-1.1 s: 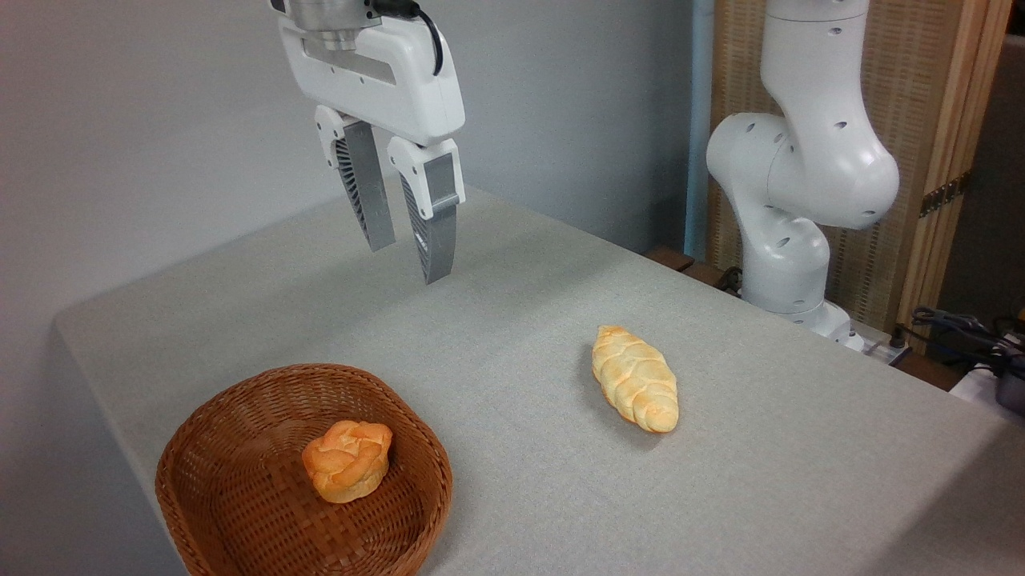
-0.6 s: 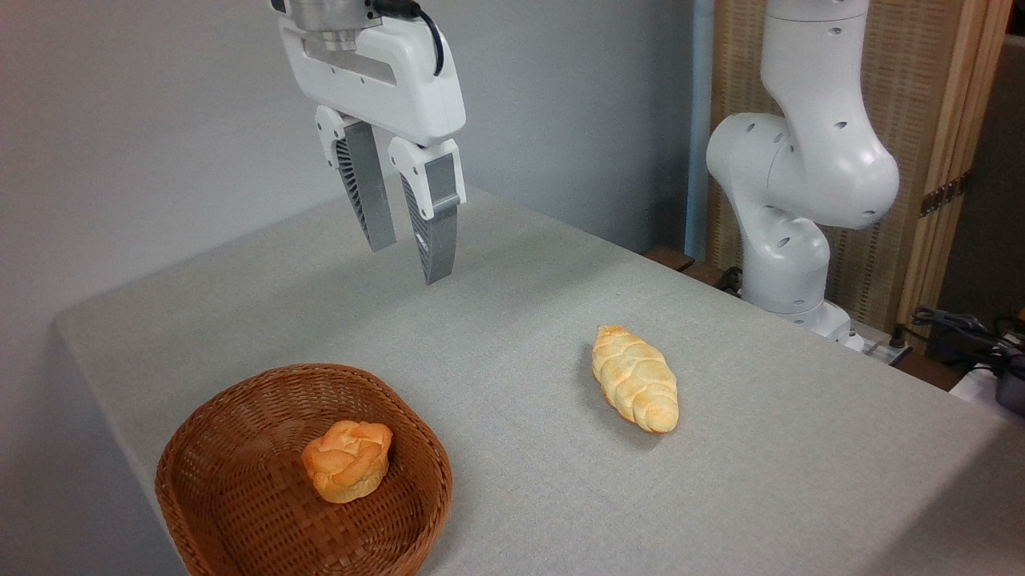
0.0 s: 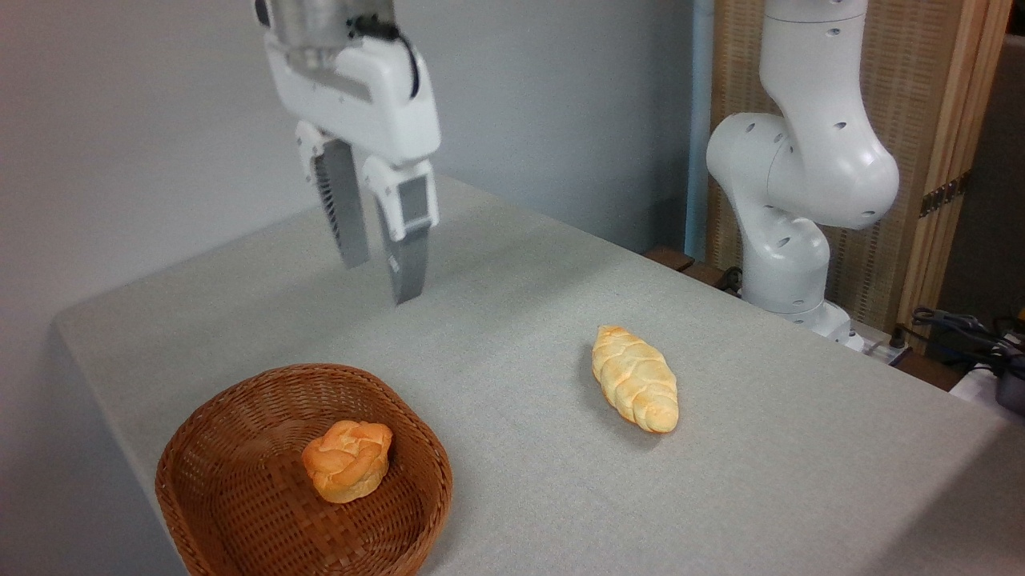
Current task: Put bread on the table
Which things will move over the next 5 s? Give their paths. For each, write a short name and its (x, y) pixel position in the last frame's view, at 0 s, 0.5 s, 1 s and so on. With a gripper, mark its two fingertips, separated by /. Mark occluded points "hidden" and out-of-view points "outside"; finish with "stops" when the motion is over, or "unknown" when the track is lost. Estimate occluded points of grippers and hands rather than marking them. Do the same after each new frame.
round orange bread roll: (348, 461) (348, 461) (348, 461) (339, 454) (323, 429) (306, 404) (350, 382) (409, 362) (456, 346) stops
robot gripper: (357, 264)/(408, 299) (304, 370)/(348, 411) (330, 418)/(372, 461) (331, 435)/(370, 474) (316, 408)/(349, 439) (300, 381)/(328, 405) (336, 357)/(364, 383) (386, 334)/(416, 363) (414, 303)/(447, 336) (368, 255)/(410, 289) (366, 253)/(422, 287)

